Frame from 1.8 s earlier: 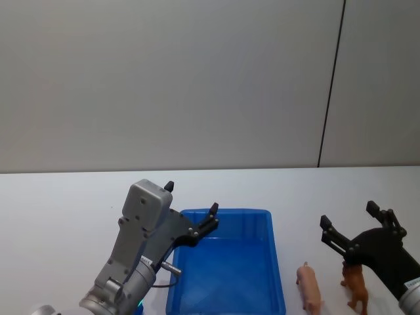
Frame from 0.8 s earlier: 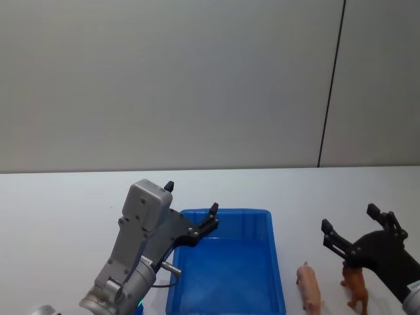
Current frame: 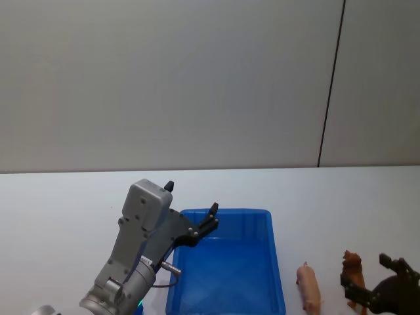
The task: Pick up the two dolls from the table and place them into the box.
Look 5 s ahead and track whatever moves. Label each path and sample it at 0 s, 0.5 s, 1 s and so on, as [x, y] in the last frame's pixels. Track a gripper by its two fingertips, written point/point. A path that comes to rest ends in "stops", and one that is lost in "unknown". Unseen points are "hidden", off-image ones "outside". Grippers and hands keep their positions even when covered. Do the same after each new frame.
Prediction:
brown toy lion: [354, 282] [354, 282] [352, 276] [349, 269] [325, 238] [284, 227] [232, 270] [222, 273] stops
robot's right gripper: [343, 278]/[380, 259] [340, 300]/[374, 281] [341, 301]/[361, 290] [351, 283]/[361, 277] [336, 248]/[346, 242] [293, 234]/[302, 226] [249, 244]/[265, 229] [245, 247]/[274, 223] [279, 259]/[310, 237] [296, 286]/[328, 263] [298, 306]/[329, 284]

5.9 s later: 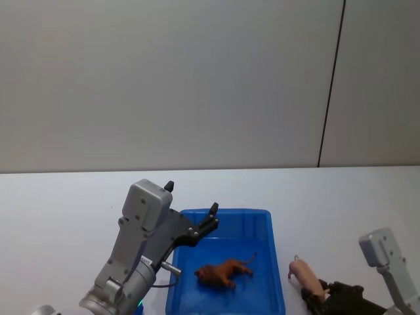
pink toy pig: [307, 280] [310, 243] [286, 212] [270, 226] [255, 240] [242, 251] stops
robot's left gripper: [170, 183]/[213, 204] [170, 183]/[213, 204] [170, 183]/[213, 204] [170, 183]/[213, 204] [170, 183]/[213, 204] [170, 183]/[213, 204] [152, 190]/[196, 210] [103, 227]/[148, 244] [95, 255]/[139, 272] [107, 272]/[148, 289] [113, 285]/[152, 302]
robot's right gripper: [304, 294]/[316, 287] [307, 257]/[319, 249] [282, 228]/[294, 219] [245, 235]/[261, 221] [242, 242]/[271, 216] [276, 245]/[305, 217] [290, 247]/[320, 218] [294, 247]/[324, 218] stops

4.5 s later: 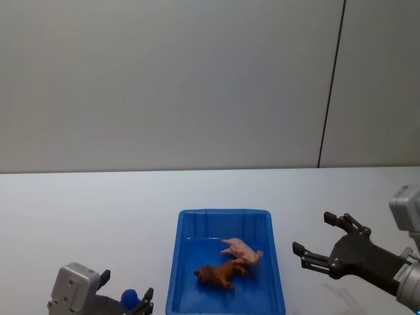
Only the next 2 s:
blue toy figure: [129, 306] [129, 306] [129, 306] [126, 296] [145, 253]
robot's left gripper: [107, 272]/[148, 289] [113, 285]/[152, 302] [117, 293]/[147, 306] [120, 285]/[139, 294] [144, 241]/[160, 249]

